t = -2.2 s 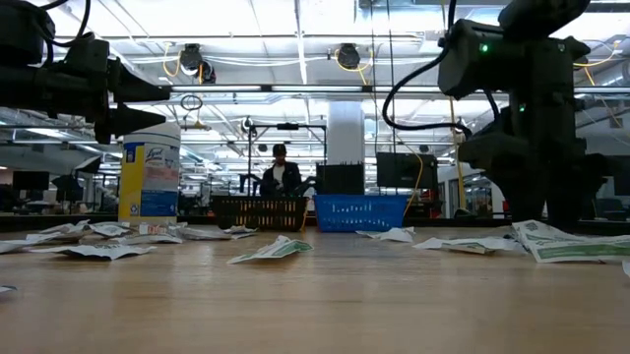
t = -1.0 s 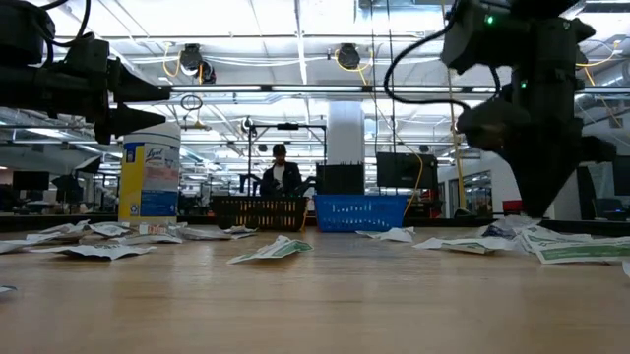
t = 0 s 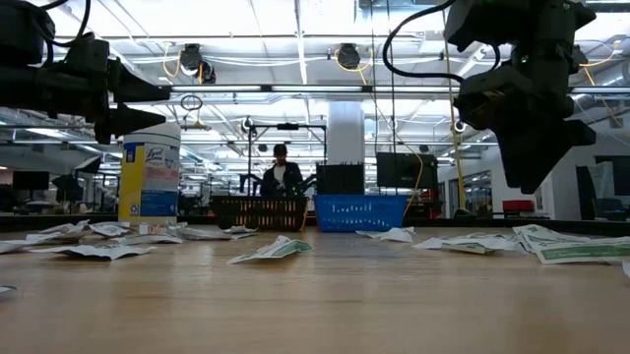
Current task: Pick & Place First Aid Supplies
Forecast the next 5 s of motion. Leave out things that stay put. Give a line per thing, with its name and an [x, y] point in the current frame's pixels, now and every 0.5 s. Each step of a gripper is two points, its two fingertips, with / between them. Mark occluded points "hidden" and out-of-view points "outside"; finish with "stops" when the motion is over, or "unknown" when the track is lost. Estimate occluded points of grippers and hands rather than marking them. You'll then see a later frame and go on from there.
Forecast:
white and blue sachet: [490, 239] [490, 239] [490, 239] [498, 238] [513, 221] [508, 164] [477, 140] [418, 159] [375, 161] [360, 195] hidden
robot's right gripper: [516, 175]/[527, 179] [511, 170]/[507, 178] [523, 196]/[512, 198] [516, 229]/[505, 226] [516, 223]/[516, 223] [511, 155]/[511, 155] [481, 135]/[481, 135] [426, 156]/[426, 156] [383, 159]/[383, 159] [367, 191]/[367, 191] [366, 184]/[371, 187]

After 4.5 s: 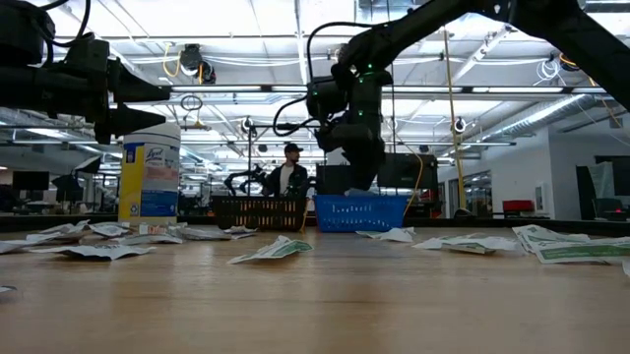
white and blue sachet: hidden hidden hidden hidden hidden hidden hidden [557, 239] [548, 231] [535, 202] [520, 159]
robot's right gripper: [367, 191]/[367, 191] [366, 184]/[371, 187] [398, 158]/[401, 162] [472, 151]/[473, 156] [507, 150]/[505, 156] [540, 146]/[531, 153] [543, 185]/[530, 186] [560, 228]/[541, 224] [549, 238]/[546, 237] [539, 165]/[539, 165] [530, 148]/[530, 148]

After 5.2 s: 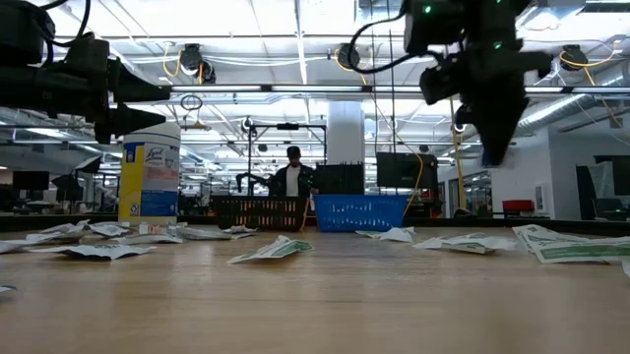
white and blue sachet: [495, 159] [475, 172] [411, 176] [367, 195] hidden hidden hidden hidden hidden hidden hidden
robot's right gripper: [501, 154]/[501, 154] [479, 164]/[479, 164] [419, 171]/[419, 171] [374, 186]/[374, 186] [370, 192]/[371, 192] [370, 173]/[379, 171] [368, 168]/[389, 166] [391, 141]/[416, 142] [477, 110]/[502, 112] [616, 65]/outside outside

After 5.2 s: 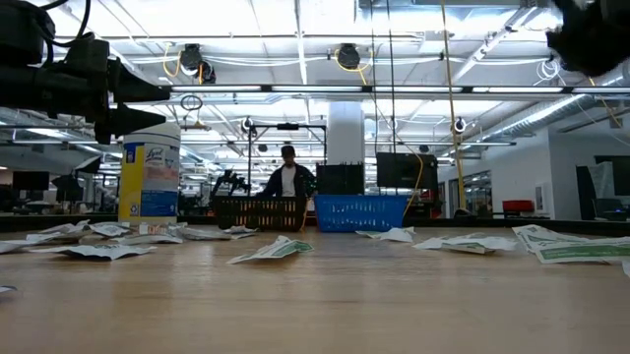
white sachet: hidden hidden hidden hidden [610, 122] [525, 136] [445, 163] [440, 178] [377, 171] [352, 191] [357, 198]
robot's right gripper: outside outside outside outside outside [555, 127]/[555, 127] [456, 157]/[456, 157] [449, 170]/[449, 170] [386, 168]/[386, 168] [369, 187]/[369, 187] [361, 187]/[376, 187]

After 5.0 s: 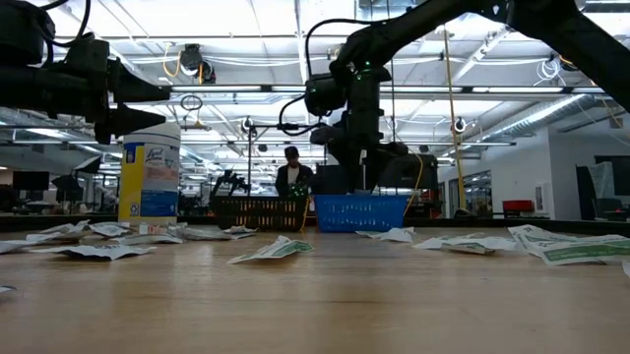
robot's right gripper: [361, 187]/[376, 187] [368, 160]/[371, 164] [384, 138]/[379, 147] [472, 74]/[443, 97] outside/[612, 27] outside outside outside outside outside outside

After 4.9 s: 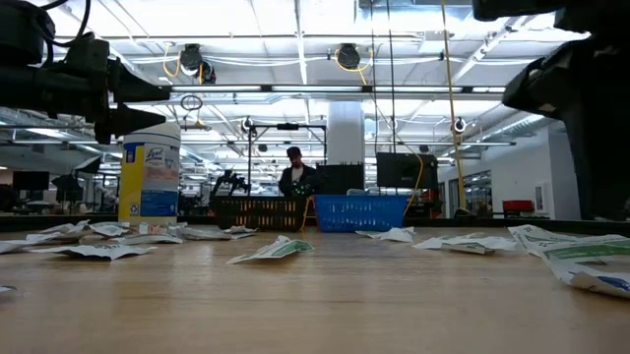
white and blue sachet: [597, 276] [597, 276] [597, 277] [596, 273] [570, 203] [539, 116] [481, 126] [417, 160] [394, 172] [375, 185] [374, 198]
robot's right gripper: outside outside outside outside [593, 161]/[593, 161] [552, 97]/[552, 97] [449, 131]/[449, 131] [419, 155]/[419, 155] [413, 173]/[413, 173] [386, 179]/[386, 179] [383, 190]/[384, 190]

